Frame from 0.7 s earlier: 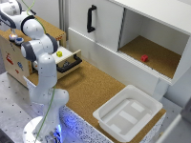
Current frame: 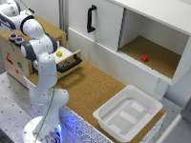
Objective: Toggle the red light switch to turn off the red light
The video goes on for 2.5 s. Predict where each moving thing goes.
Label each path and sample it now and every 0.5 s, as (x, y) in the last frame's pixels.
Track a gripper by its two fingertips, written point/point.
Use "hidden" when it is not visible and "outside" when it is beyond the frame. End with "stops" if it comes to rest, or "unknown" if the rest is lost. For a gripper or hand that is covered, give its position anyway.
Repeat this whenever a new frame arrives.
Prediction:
gripper: (14, 30)/(14, 30) (17, 21)/(17, 22) (25, 22)/(16, 26) (28, 25)/(18, 29) (38, 27)/(28, 31) (47, 33)/(36, 36)

